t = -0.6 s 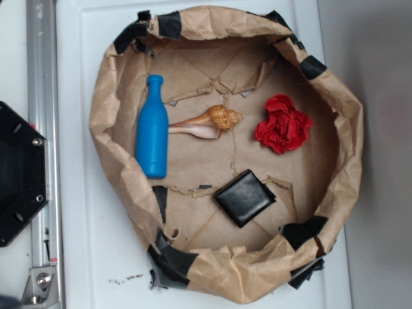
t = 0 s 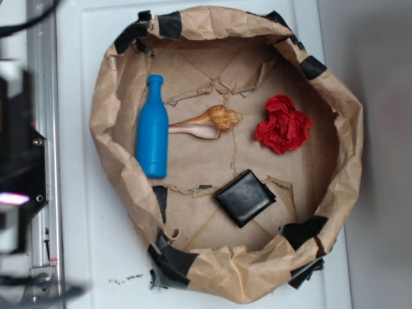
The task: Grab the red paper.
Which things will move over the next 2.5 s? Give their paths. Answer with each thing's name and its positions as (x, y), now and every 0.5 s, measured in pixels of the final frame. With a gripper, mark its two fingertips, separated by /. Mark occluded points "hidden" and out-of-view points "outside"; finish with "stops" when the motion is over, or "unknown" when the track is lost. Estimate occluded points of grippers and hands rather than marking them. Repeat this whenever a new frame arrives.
crumpled red paper: (283, 125) (283, 125) (283, 125) (286, 128) (289, 132) (292, 135)
black robot gripper: outside outside (257, 166)/(252, 108) (263, 166)/(261, 108) (269, 167)/(270, 108) (274, 167)/(279, 108)

